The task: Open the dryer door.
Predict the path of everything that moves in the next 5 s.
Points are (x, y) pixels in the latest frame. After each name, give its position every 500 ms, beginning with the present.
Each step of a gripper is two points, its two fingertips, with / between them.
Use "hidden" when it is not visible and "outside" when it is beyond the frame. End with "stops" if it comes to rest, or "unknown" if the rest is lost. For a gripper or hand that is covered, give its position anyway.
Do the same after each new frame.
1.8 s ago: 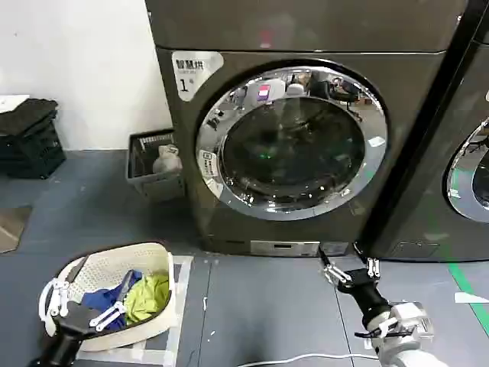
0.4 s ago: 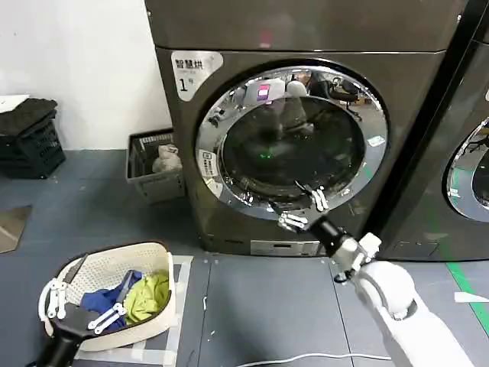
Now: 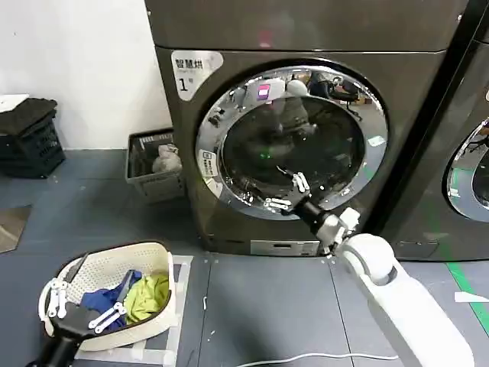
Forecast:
round chrome-rimmed dryer door: (292, 143) (292, 143) (292, 143) (291, 144) (291, 144) (291, 146) (292, 156) (294, 166) (302, 176) (314, 187) (325, 198)
left gripper: (89, 253)/(132, 270) (89, 254)/(133, 271) (89, 254)/(133, 271) (87, 254)/(132, 271) (84, 255)/(130, 271) (86, 253)/(132, 269) (102, 242)/(144, 260) (118, 230)/(156, 251) (142, 220)/(174, 245) (170, 211)/(196, 240) (198, 202)/(218, 234)
right gripper: (251, 189)/(277, 166) (231, 178)/(254, 158) (216, 172)/(238, 152) (210, 176)/(231, 156) (204, 181)/(224, 159) (202, 189)/(221, 165) (221, 212)/(231, 182) (240, 235)/(242, 198) (277, 247)/(280, 208) (326, 252)/(337, 213) (375, 258)/(394, 218)

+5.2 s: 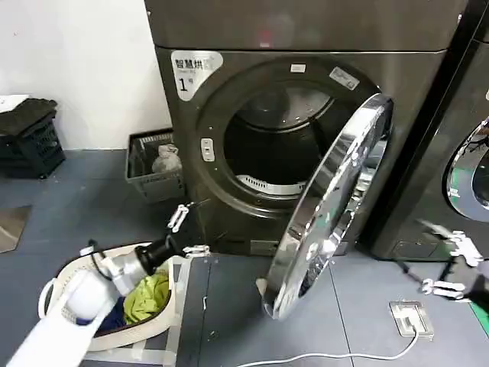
round chrome-rimmed dryer door: (330, 203) (333, 205) (335, 206) (342, 210) (385, 224) (443, 230) (468, 217) (468, 203) (468, 200) stops
left gripper: (209, 199)/(227, 232) (251, 194)/(265, 229) (287, 191)/(297, 228) (316, 186)/(323, 225) (352, 182)/(355, 223) (389, 182)/(391, 222) (395, 179)/(399, 218) (380, 177)/(380, 211) (386, 178)/(385, 213) (395, 182)/(394, 221) (409, 200)/(416, 248)

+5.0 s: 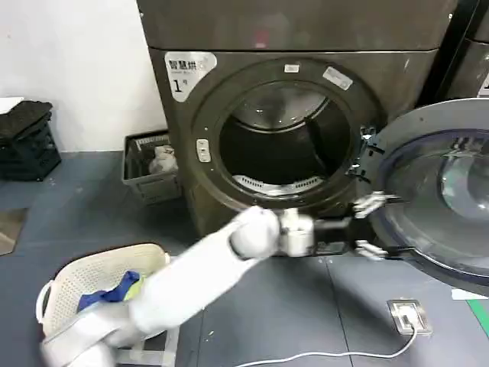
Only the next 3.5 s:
left gripper: (409, 200)/(416, 248) (296, 216)/(304, 256) (212, 246)/(207, 279) (178, 249)/(173, 271) (145, 252)/(140, 262) (118, 256)/(113, 258) (116, 255)/(112, 256) (117, 260)/(112, 261)

